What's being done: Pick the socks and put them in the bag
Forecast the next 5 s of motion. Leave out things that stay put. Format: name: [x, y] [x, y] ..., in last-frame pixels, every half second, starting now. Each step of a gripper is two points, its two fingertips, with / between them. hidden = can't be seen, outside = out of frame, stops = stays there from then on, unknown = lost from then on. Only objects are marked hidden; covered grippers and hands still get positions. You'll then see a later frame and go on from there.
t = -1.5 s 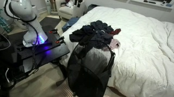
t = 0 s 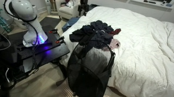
gripper: [85, 16]/[80, 16] [88, 19]/[82, 19] [91, 20]/[84, 20] [91, 21]/[84, 22] [89, 24]/[83, 24] [88, 26]/[82, 26] [88, 27]/[83, 28] [90, 28]/[84, 29] [89, 29]/[86, 30] [87, 29]/[87, 29] [85, 25]/[85, 25]

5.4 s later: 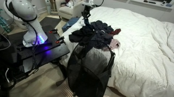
dark blue garment with white tag: [87, 25] [90, 20] [93, 18] [95, 19] [94, 22] [93, 24] [91, 26] [87, 29] [89, 30] [93, 31] [92, 56]
gripper: [85, 21]/[84, 21] [86, 17]/[86, 17] [90, 15]/[90, 15] [91, 16]/[91, 16] [91, 18]/[92, 18] [91, 20]/[91, 19] [91, 20]/[92, 20] [91, 22]/[92, 22] [89, 25]/[91, 25] [95, 25]/[96, 25] [101, 24]/[109, 23]

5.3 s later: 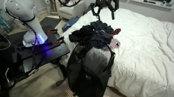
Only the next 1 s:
gripper: [101, 23]/[113, 20] [97, 19]/[107, 15] [89, 17]/[97, 14]

